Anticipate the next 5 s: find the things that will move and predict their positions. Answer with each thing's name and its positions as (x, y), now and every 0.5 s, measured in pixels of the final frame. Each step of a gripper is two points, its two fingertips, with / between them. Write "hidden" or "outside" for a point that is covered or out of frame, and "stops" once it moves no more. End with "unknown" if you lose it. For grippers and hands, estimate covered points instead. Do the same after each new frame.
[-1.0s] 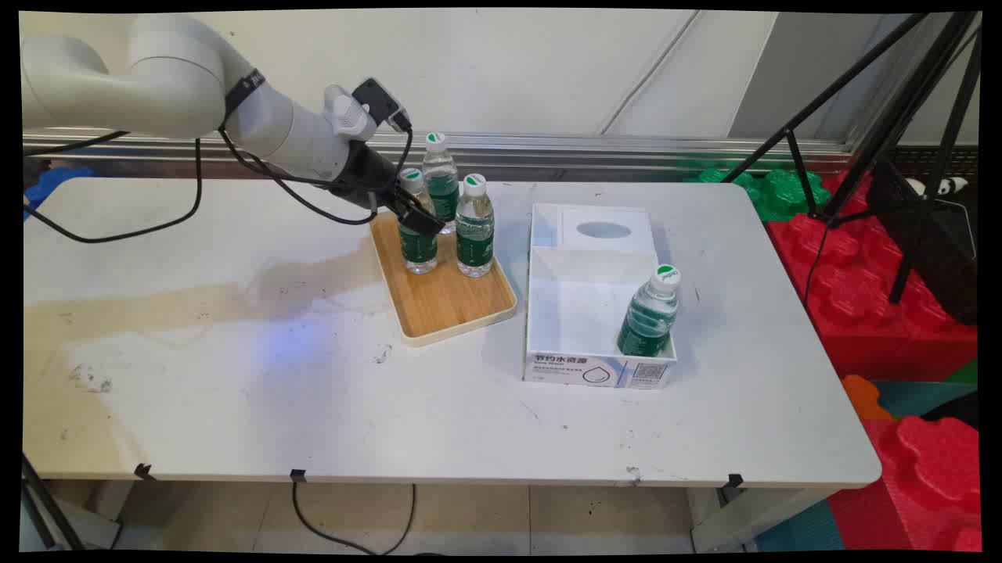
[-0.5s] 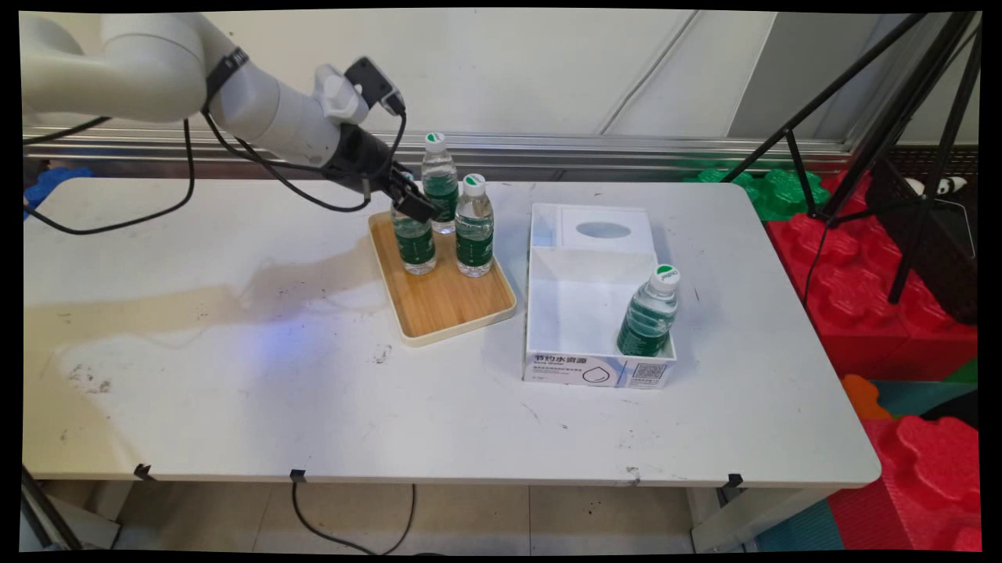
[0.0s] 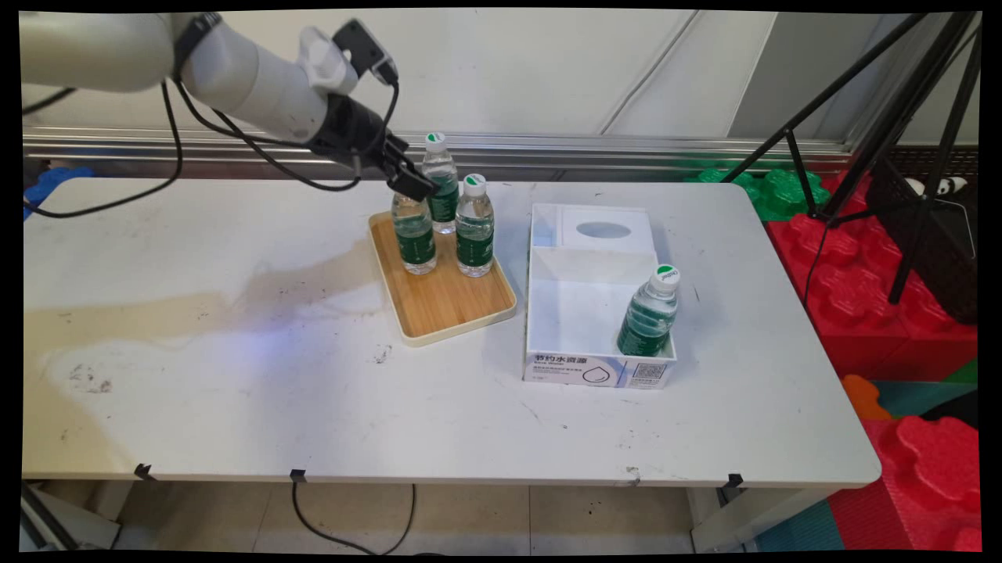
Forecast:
water bottle with green label: (648, 316) (648, 316) (648, 316) (648, 316) (648, 316) (648, 316) (648, 316) (650, 318) (650, 302) (648, 270) (611, 229)
robot gripper: (427, 192)/(418, 169) (444, 193)/(436, 165) (488, 233)/(478, 197) (543, 268)/(531, 228) (602, 299)/(592, 261) (645, 321)/(637, 284) (669, 332)/(657, 294) (681, 333)/(669, 300) (683, 312)/(670, 285) (680, 279)/(667, 254) (641, 235)/(631, 209)

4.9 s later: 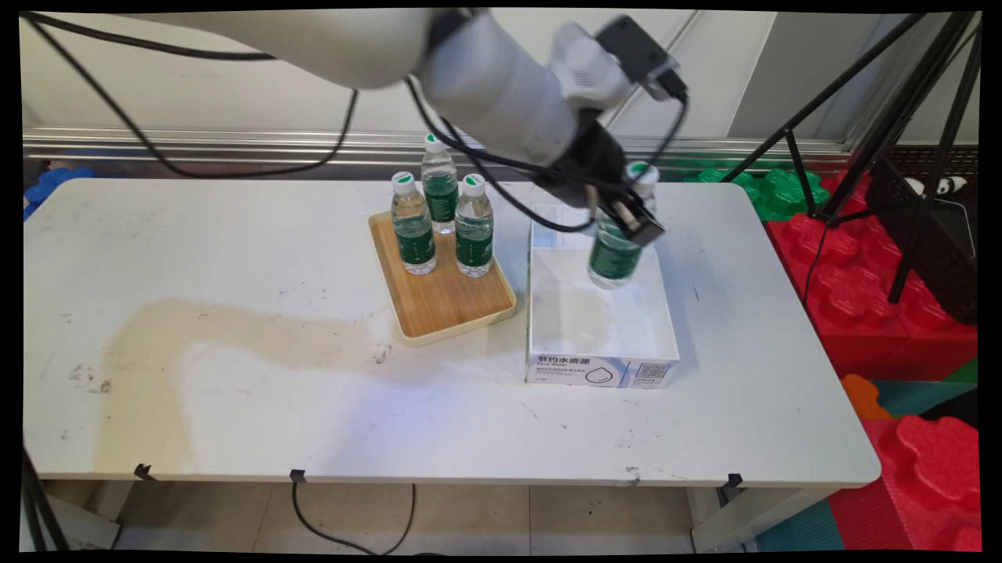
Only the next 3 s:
water bottle with green label: (622, 230) (545, 221) (482, 230) (448, 240) (454, 249) (459, 260) (459, 264)
robot gripper: (653, 236)/(642, 211) (566, 224)/(558, 198) (499, 231)/(492, 205) (464, 240)/(459, 215) (469, 250)/(465, 227) (473, 260)/(468, 237) (473, 266)/(468, 241)

